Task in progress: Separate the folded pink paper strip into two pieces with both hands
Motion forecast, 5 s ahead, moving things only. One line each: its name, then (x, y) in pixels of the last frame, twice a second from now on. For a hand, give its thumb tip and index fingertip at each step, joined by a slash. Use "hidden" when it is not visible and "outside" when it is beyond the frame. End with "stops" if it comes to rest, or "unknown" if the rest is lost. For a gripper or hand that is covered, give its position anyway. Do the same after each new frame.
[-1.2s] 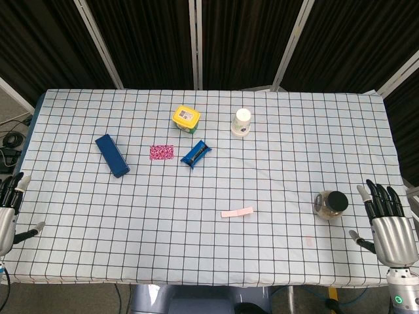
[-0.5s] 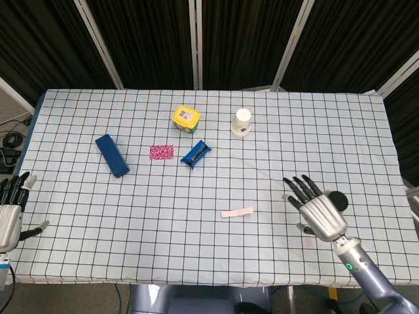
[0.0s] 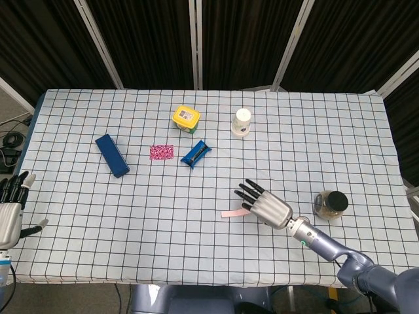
pink paper strip piece with teal back: (229, 214) (229, 214) (229, 214) (231, 214) (227, 214) (214, 205) (201, 193) (195, 190) (192, 191) stops
pink paper strip piece: (245, 211) (245, 211) (245, 211) (243, 215) (233, 213) (219, 200) (206, 189) (201, 187) (197, 188) stops
left robot hand: (46, 220)/(34, 175) (47, 220)/(35, 175) (48, 220)/(35, 175) (49, 221)/(37, 175) (63, 221)/(55, 174) (105, 215)/(104, 179) (155, 208)/(156, 187) (184, 206)/(184, 190) (191, 204)/(192, 190) (193, 201)/(192, 190) (192, 198)/(192, 191)
right robot hand: (257, 218)/(242, 206) (248, 215)/(238, 207) (244, 214)/(237, 208) (241, 214)/(236, 209) (234, 211)/(230, 208) (221, 200)/(217, 196) (209, 189)/(206, 185) (204, 187)/(202, 184) (200, 187)/(197, 184) stops

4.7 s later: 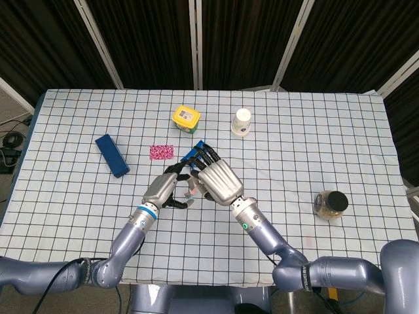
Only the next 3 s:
pink paper strip piece with teal back: (191, 192) (191, 194) (188, 193) (179, 192) (169, 191) (171, 194) (172, 196)
pink paper strip piece: (196, 189) (198, 190) (199, 189) (208, 186) (228, 179) (234, 181) (231, 191)
left robot hand: (193, 200)/(192, 190) (192, 196)/(192, 192) (190, 195)/(190, 191) (180, 194)/(181, 190) (165, 195)/(163, 176) (148, 194)/(141, 151) (129, 186)/(120, 140)
right robot hand: (199, 188)/(196, 184) (201, 188)/(198, 184) (203, 187)/(200, 184) (212, 184)/(210, 180) (232, 182)/(226, 169) (256, 187)/(244, 154) (275, 189)/(262, 146)

